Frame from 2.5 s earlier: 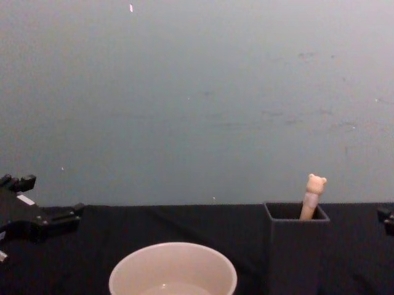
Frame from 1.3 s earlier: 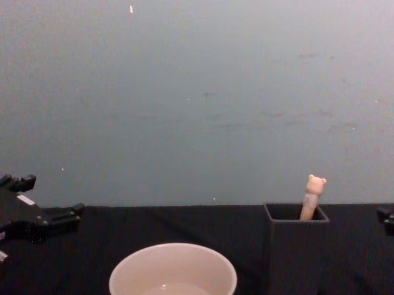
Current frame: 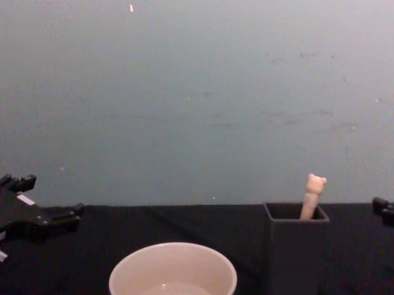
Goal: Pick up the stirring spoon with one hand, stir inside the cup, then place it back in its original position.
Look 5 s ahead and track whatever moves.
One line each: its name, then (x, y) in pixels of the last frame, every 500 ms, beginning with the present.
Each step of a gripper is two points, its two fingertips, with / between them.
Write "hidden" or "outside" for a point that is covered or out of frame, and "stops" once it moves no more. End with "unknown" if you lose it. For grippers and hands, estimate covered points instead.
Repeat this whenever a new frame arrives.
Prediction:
spoon with bear-shaped handle: (301, 238) (301, 238) (301, 238) (301, 238) (301, 238) (301, 238) (300, 240) (298, 229) (298, 177) (299, 134) (272, 126)
robot's right gripper: (379, 205)/outside (359, 195)/outside (310, 198)/(342, 189) (290, 195)/(321, 184) (289, 196)/(320, 184) (294, 193)/(314, 186) (303, 191)/(310, 188) (300, 180)/(308, 177) (301, 122)/(309, 119) (313, 76)/(321, 73) (275, 59)/(282, 56)

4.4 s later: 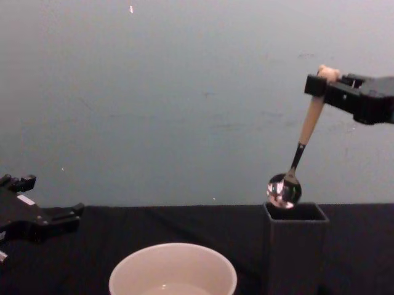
spoon with bear-shaped handle: (304, 138) (281, 117) (236, 161) (191, 206) (174, 236) (179, 244) (195, 246) (185, 256) (193, 253) (201, 250) (200, 248)
robot's right gripper: (312, 84)/(319, 81) (289, 59)/(296, 56) (214, 92)/(222, 87) (179, 151)/(187, 144) (164, 190)/(172, 182) (167, 197)/(175, 189) (194, 198)/(201, 189) (168, 209)/(176, 200) (157, 196)/(165, 188) (182, 197)/(189, 189) (196, 208)/(203, 199)

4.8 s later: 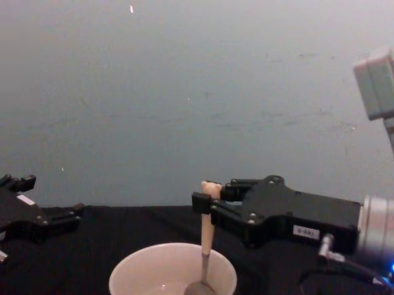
spoon with bear-shaped handle: (206, 248) (190, 248) (174, 249) (192, 241) (198, 244) (173, 248) (181, 238) (190, 233) (197, 246) (175, 259) (170, 244)
robot's right gripper: (198, 200)/(205, 191) (174, 209)/(182, 200) (159, 204)/(167, 195) (186, 192)/(194, 185) (196, 194)/(204, 186) (157, 198)/(166, 189) (161, 183)/(170, 176) (182, 183)/(190, 176) (194, 195)/(202, 187) (166, 209)/(174, 201) (156, 188)/(164, 181)

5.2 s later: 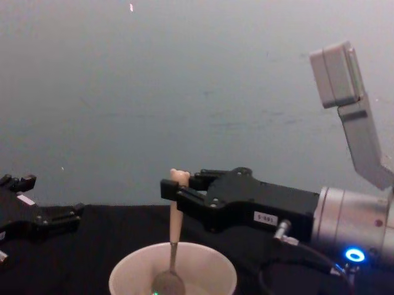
spoon with bear-shaped handle: (175, 235) (190, 218) (236, 150) (288, 111) (308, 142) (305, 186) (303, 230) (303, 235) (306, 236) stops
robot's right gripper: (166, 187)/(175, 180) (184, 168)/(192, 161) (237, 95)/(244, 90) (291, 54)/(298, 50) (311, 87)/(318, 81) (304, 134)/(311, 129) (299, 179)/(306, 175) (297, 187)/(304, 182) (291, 189)/(307, 177) (284, 194)/(315, 172) (301, 125)/(336, 111)

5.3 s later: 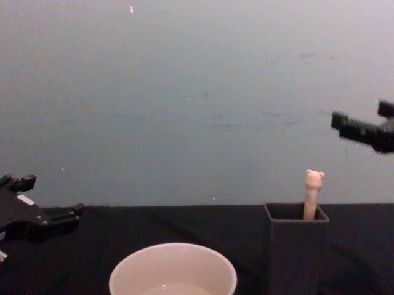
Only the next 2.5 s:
robot's right gripper: (337, 121)/(383, 109) (337, 194)/(382, 180) (335, 201)/(380, 186) stops

